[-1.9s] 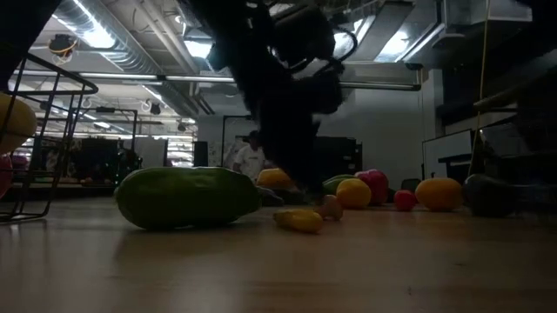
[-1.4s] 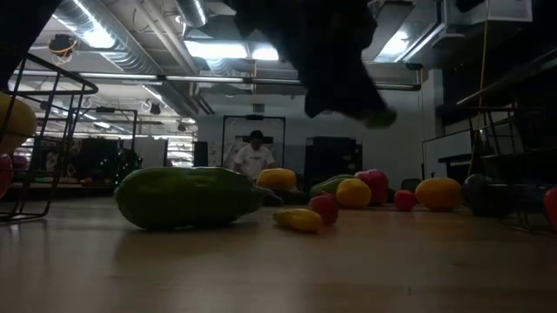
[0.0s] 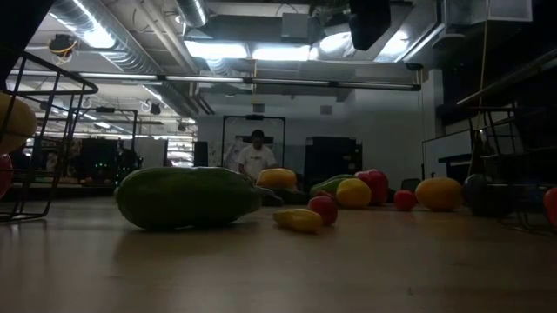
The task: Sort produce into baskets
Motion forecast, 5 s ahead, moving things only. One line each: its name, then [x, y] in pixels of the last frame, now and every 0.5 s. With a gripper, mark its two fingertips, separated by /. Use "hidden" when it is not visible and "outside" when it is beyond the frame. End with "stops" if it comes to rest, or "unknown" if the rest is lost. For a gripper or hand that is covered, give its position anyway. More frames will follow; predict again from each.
small red-orange peach: [323, 210] [323, 210] [323, 210] [323, 210] [323, 210] [323, 210] [323, 210] [323, 210] [321, 210] [342, 172] [399, 79]
robot's left gripper: outside outside outside [402, 34]/outside [375, 65]/[370, 23] [322, 148]/[319, 129] [322, 185]/[317, 177] [335, 199]/[334, 200] [325, 219]/[323, 223] [327, 212]/[328, 212] [407, 103]/[412, 87]

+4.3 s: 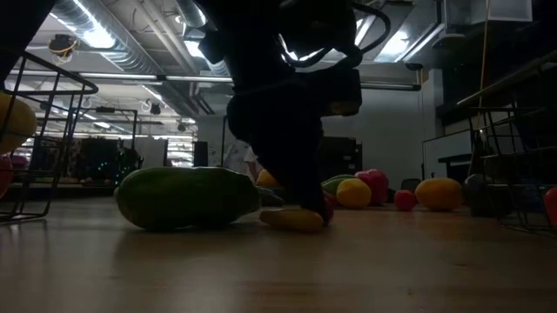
small red-orange peach: [319, 210] [376, 116] [424, 33] [433, 0] hidden hidden hidden hidden hidden hidden hidden
robot's left gripper: [323, 220]/[322, 222] [372, 160]/[376, 152] [437, 26]/outside outside outside outside outside outside outside outside [440, 21]/outside
robot's right gripper: outside outside/[525, 14] outside outside outside outside outside outside outside outside outside

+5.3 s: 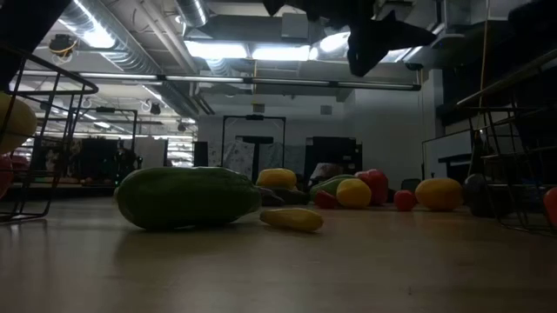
orange: [439, 194] [439, 194] [439, 194] [439, 194] [439, 194] [439, 194] [439, 194] [438, 194] [433, 194] [408, 180] [351, 128]
robot's left gripper: [431, 34]/outside [415, 52]/[416, 13] [357, 60]/[353, 31] [333, 67]/[329, 42] [322, 77]/[318, 54] [321, 77]/[317, 54] [323, 74]/[318, 50] [325, 70]/[319, 46] [323, 57]/[317, 30] [288, 14]/outside [259, 11]/outside
robot's right gripper: outside outside outside/[515, 75] [445, 83]/[437, 79] [431, 95]/[427, 96] [418, 119]/[414, 115] [443, 173]/[435, 164] [443, 196]/[434, 184] [441, 200]/[436, 192] [420, 188]/[417, 184] [358, 130]/[362, 137]

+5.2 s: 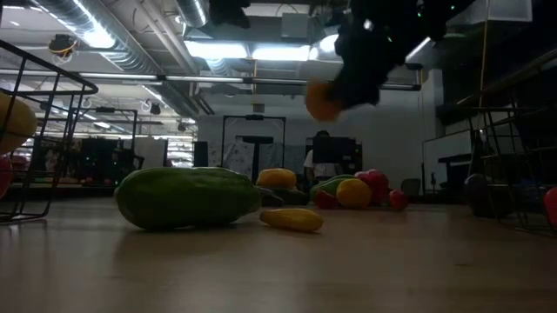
orange: [325, 101] hidden hidden hidden [37, 30] [27, 102] hidden hidden hidden hidden hidden
robot's left gripper: [249, 26]/[247, 6] [229, 13]/outside outside outside outside outside outside outside outside stops
robot's right gripper: [325, 94]/[329, 107] outside/[277, 21] outside outside [25, 7]/[63, 51] [20, 4]/[71, 61] outside/[82, 47] [203, 8]/[214, 40] [318, 102]/[312, 102] [315, 161]/[316, 152] [316, 180]/[318, 172]

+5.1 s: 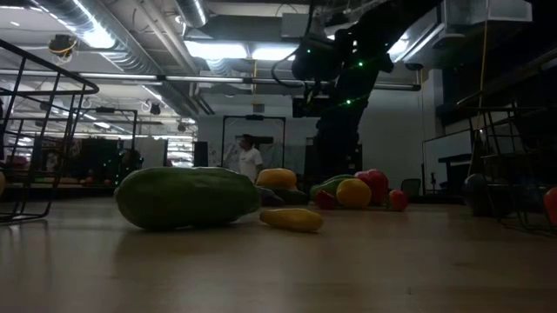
red strawberry: [326, 200] [326, 200] [326, 200] [326, 196] [328, 139] hidden hidden hidden hidden hidden hidden
robot's left gripper: outside outside outside outside outside outside [266, 45]/[262, 37] [275, 88]/[276, 86] [272, 92]/[275, 90] stops
robot's right gripper: [315, 180]/[318, 174] [317, 197]/[319, 189] [318, 206]/[320, 198] [320, 201]/[320, 197] [316, 139]/[317, 142] outside/[362, 17] outside outside outside outside outside

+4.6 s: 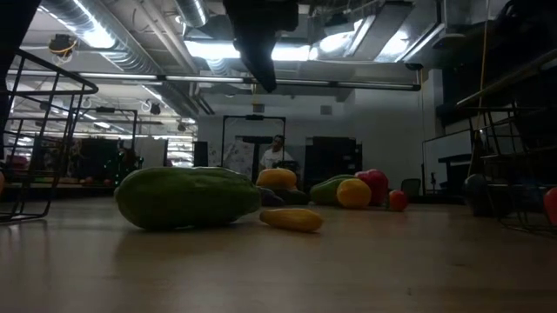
robot's left gripper: [272, 92]/[274, 90] [272, 92]/[274, 90] [272, 92]/[274, 90] [270, 95]/[268, 94] [267, 97]/[269, 95] [267, 97]/[268, 96] [268, 140]/[259, 141] [263, 182]/[251, 186] [270, 188]/[260, 192] [265, 206]/[256, 209] [265, 200]/[261, 202]
robot's right gripper: outside outside outside outside outside outside outside outside outside outside outside/[554, 52]

